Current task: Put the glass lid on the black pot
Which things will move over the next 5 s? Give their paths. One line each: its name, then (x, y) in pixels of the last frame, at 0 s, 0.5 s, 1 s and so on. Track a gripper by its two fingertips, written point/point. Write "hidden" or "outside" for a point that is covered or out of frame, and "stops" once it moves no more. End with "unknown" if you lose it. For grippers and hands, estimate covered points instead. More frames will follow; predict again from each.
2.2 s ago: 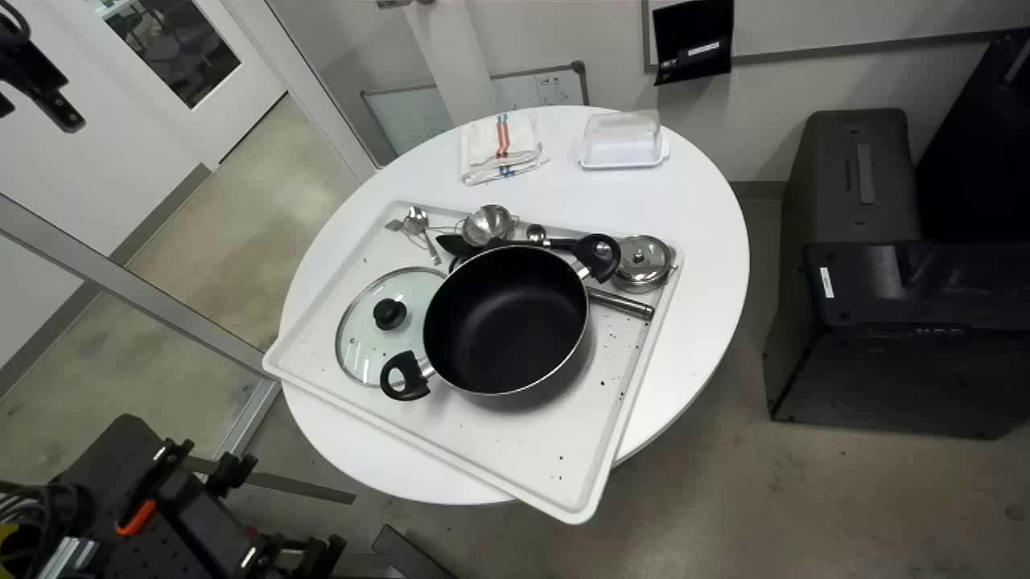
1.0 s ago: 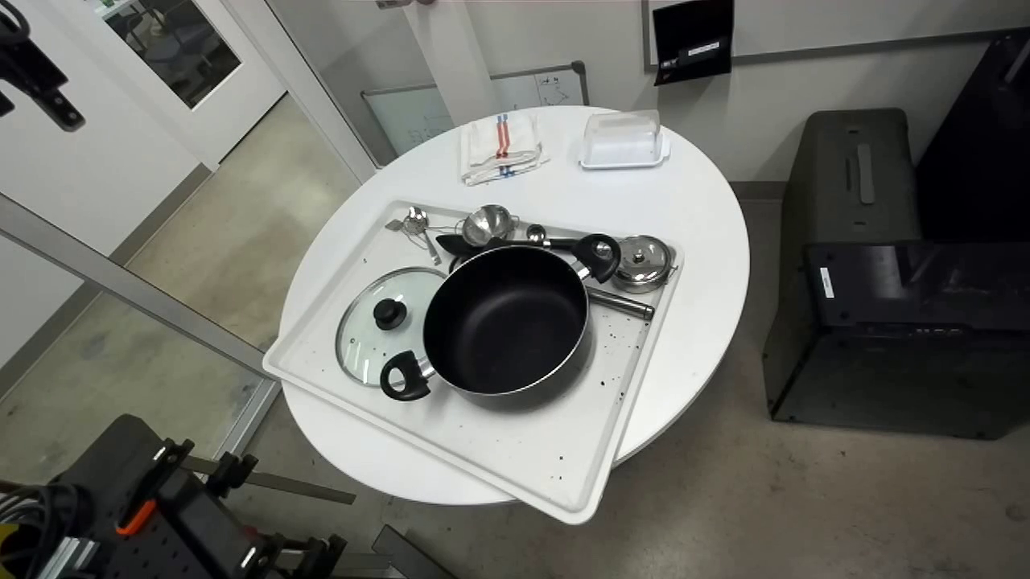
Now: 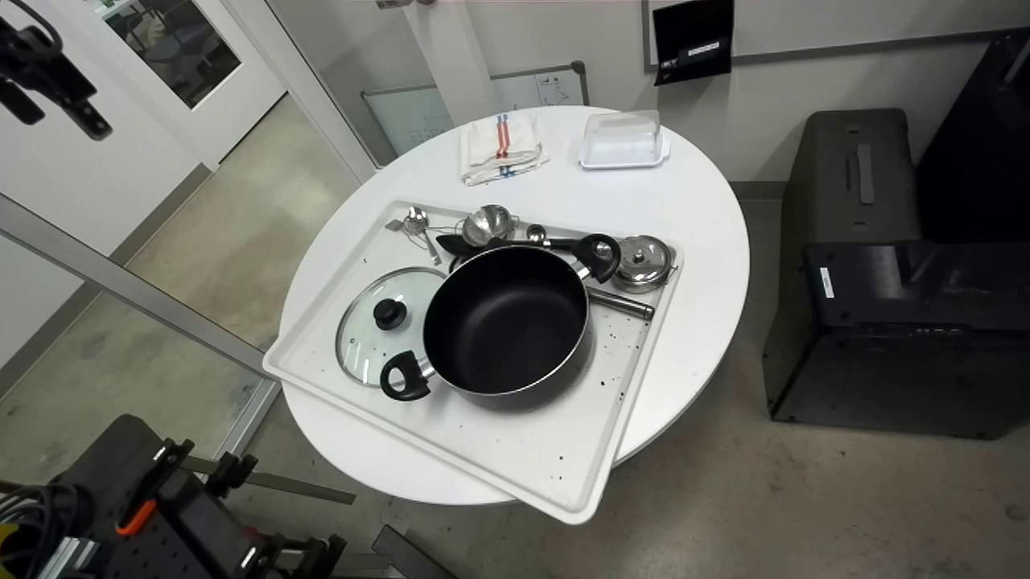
glass lid with black knob: (399, 326) (399, 326) (399, 326) (399, 326) (399, 326) (399, 326) (399, 326) (401, 326) (395, 325) (374, 315) (358, 296)
gripper: (104, 134)/(42, 121) (210, 164)/(158, 150) (292, 213)/(250, 202) (342, 262)/(304, 250) (374, 291)/(338, 278) (392, 305)/(357, 294) (402, 316)/(368, 306) (401, 315)/(382, 310) (398, 314)/(380, 309) (373, 305)/(355, 300) (354, 286)/(335, 281)

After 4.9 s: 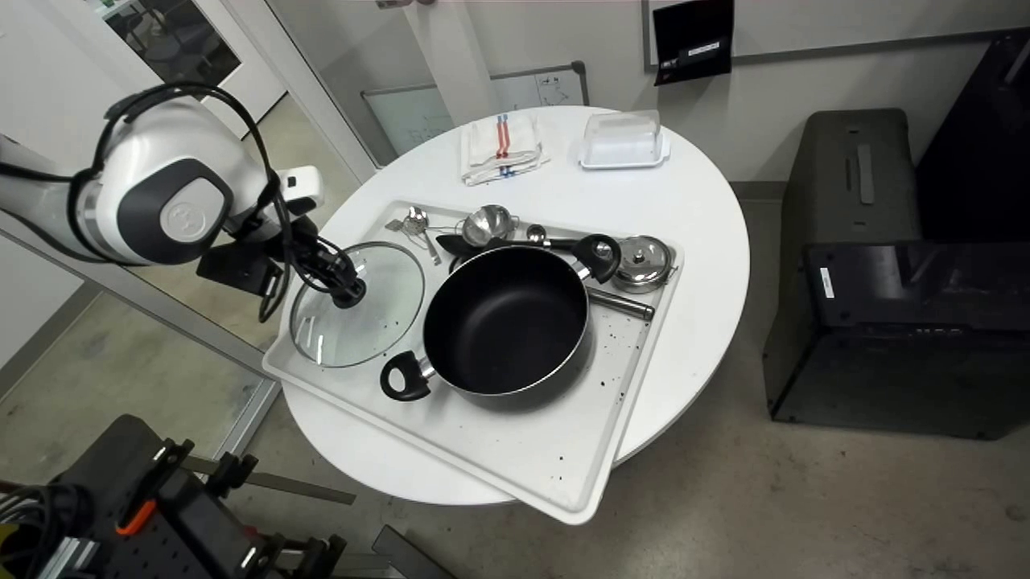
glass lid with black knob: (357, 304) (360, 273) (385, 263) (421, 264) (457, 272) (477, 281) (488, 290) (496, 300) (503, 308) stops
gripper: (358, 293)/(339, 287) (351, 261)/(331, 255) (381, 248)/(363, 239) (416, 254)/(401, 240) (456, 264)/(444, 246) (475, 275)/(465, 256) (485, 285)/(478, 263) (491, 297)/(485, 274) (500, 303)/(495, 279) stops

